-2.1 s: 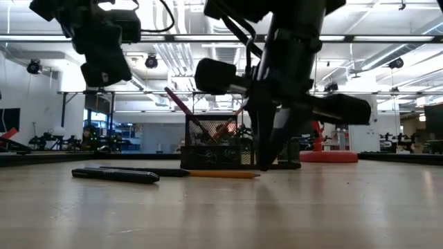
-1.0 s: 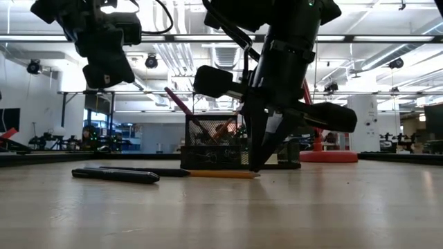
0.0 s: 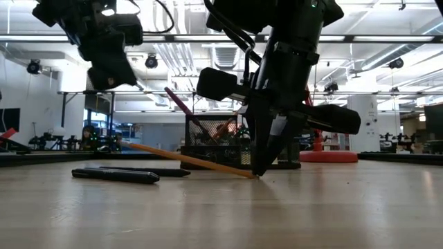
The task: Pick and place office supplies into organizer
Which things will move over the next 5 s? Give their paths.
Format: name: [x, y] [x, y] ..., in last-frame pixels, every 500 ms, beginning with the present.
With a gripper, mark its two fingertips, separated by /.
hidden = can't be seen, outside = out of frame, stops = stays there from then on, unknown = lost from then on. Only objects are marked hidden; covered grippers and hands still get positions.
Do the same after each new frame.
orange pencil: [187, 160] [187, 160] [185, 160] [184, 160] [183, 160] [183, 160] [183, 160] [183, 160] [177, 156] [180, 117] [184, 93]
robot's left gripper: [136, 82]/[136, 81] [126, 95]/[126, 95] [119, 121]/[104, 117] [126, 139]/[109, 137] [125, 161]/[111, 161] [126, 150]/[119, 149] [131, 149]/[124, 148] [129, 150]/[128, 150] [129, 144]/[127, 144] [147, 60]/[147, 60] [158, 67]/[157, 68]
robot's right gripper: [258, 176]/[258, 176] [258, 177]/[258, 177] [256, 176]/[256, 176] [255, 176]/[255, 176] [254, 176]/[254, 176] [254, 176]/[254, 176] [254, 176]/[254, 177] [253, 176]/[253, 176] [259, 143]/[259, 143] [268, 91]/[268, 91] [270, 92]/[270, 92]

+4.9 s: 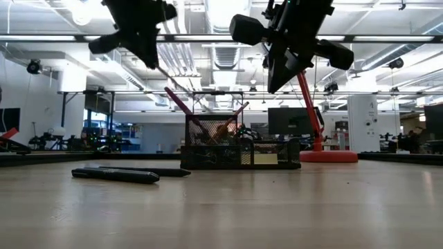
orange pencil: [182, 88] [190, 109] [196, 118] [202, 126] stops
robot's left gripper: [156, 64]/[155, 64] [166, 77]/[165, 77] [175, 84]/[172, 85] [183, 56]/[182, 58] [157, 29]/[157, 29] [154, 27]/[154, 25] [153, 32]/[153, 31] [164, 24]/[165, 22] [169, 19]/[169, 17] stops
robot's right gripper: [270, 92]/[270, 92] [270, 92]/[270, 92] [271, 93]/[271, 93] [272, 93]/[272, 93] [272, 96]/[272, 96] [267, 103]/[267, 103] stops

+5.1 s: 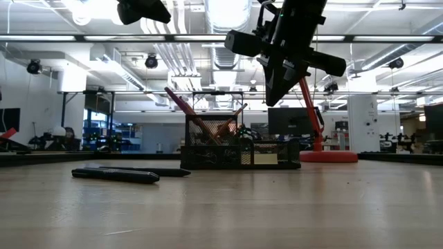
robot's left gripper: [169, 19]/[169, 17] [174, 13]/[174, 10] [147, 35]/[147, 33] [129, 83]/[129, 80] [116, 108]/[116, 105] [106, 129]/[106, 127] [103, 138]/[103, 136] stops
robot's right gripper: [269, 106]/[269, 106] [258, 108]/[258, 108] [237, 112]/[237, 112] [201, 143]/[201, 143] [191, 147]/[191, 147] [191, 153]/[191, 153] [181, 162]/[181, 162] [183, 173]/[183, 173] [176, 143]/[176, 143] [193, 156]/[193, 156] [192, 163]/[192, 163]

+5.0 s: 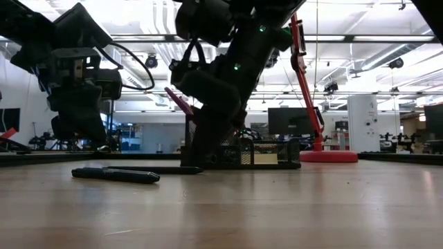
slim black pen: [153, 170] [153, 170] [153, 170] [153, 170] [154, 170] [156, 170] [158, 159] stops
robot's left gripper: [103, 139]/[104, 137] [103, 139]/[104, 137] [103, 139]/[104, 137] [103, 139]/[104, 137] [103, 139]/[104, 137] [104, 139]/[104, 136] [108, 135]/[108, 132] [113, 141]/[112, 139] [123, 142]/[120, 140] [131, 135]/[125, 131] [122, 151]/[112, 148]
robot's right gripper: [192, 163]/[192, 163] [191, 161]/[191, 161] [190, 163]/[194, 161] [193, 163]/[194, 163] [195, 166]/[196, 165] [200, 171]/[201, 171] [201, 173]/[201, 173] stops

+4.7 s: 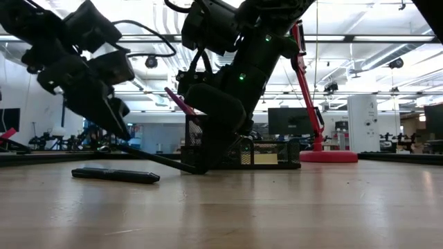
slim black pen: [157, 159] [157, 159] [157, 159] [157, 159] [170, 120] [185, 77] [196, 103] [205, 122] [208, 129] stops
robot's left gripper: [128, 136]/[121, 132] [130, 151]/[121, 149] [132, 152]/[127, 150] [130, 152]/[129, 151] [144, 111]/[143, 110] [164, 68]/[163, 68] [185, 86]/[183, 87] [198, 90]/[194, 93] [185, 65]/[179, 72] [118, 99]/[114, 97] [85, 128]/[78, 126]
robot's right gripper: [201, 175]/[201, 175] [201, 175]/[201, 175] [201, 175]/[201, 175] [201, 173]/[201, 173] [206, 110]/[206, 110] [246, 45]/[246, 45] [248, 48]/[249, 48] [252, 49]/[252, 49] [253, 53]/[254, 53] [218, 85]/[218, 86] [184, 103]/[184, 104]

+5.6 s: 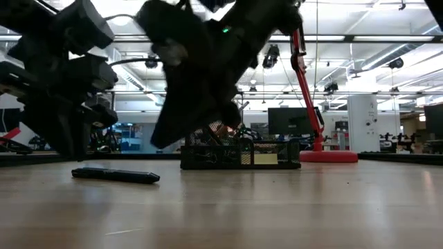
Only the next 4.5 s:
black pen with clip: [122, 174] [122, 174] [122, 174] [123, 174] [123, 174] [124, 173] [128, 173] [132, 173] stops
robot's right gripper: [155, 146]/[155, 147] [146, 162]/[146, 162] [154, 170]/[155, 170] [166, 182]/[166, 183] [153, 164]/[153, 164] [151, 163]/[152, 164] [146, 176]/[146, 176] [142, 155]/[143, 156] [168, 160]/[168, 160] [166, 162]/[166, 162]

